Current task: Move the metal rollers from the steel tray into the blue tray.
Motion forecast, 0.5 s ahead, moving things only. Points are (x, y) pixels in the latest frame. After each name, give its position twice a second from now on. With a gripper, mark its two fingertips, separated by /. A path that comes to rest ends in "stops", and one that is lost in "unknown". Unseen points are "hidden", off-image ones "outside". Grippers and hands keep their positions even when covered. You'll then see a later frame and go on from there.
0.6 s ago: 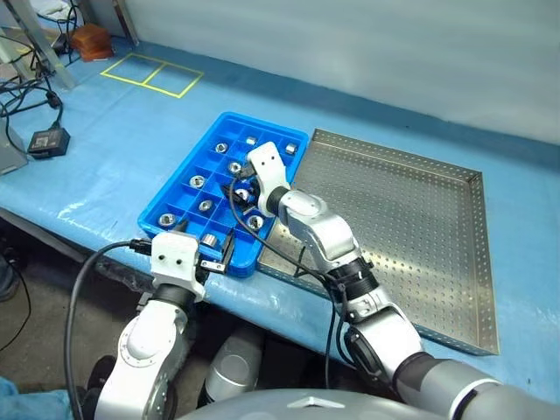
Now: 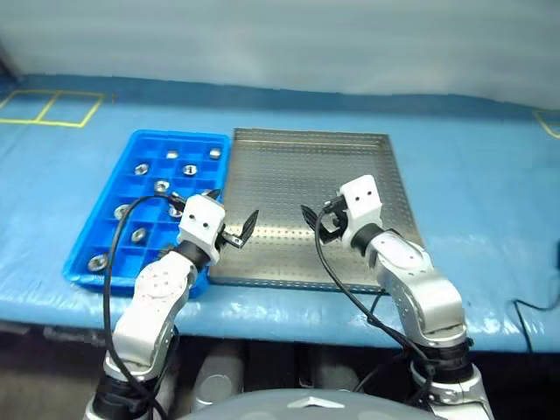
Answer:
right gripper: (301, 206)/(338, 193) (294, 217)/(330, 199)

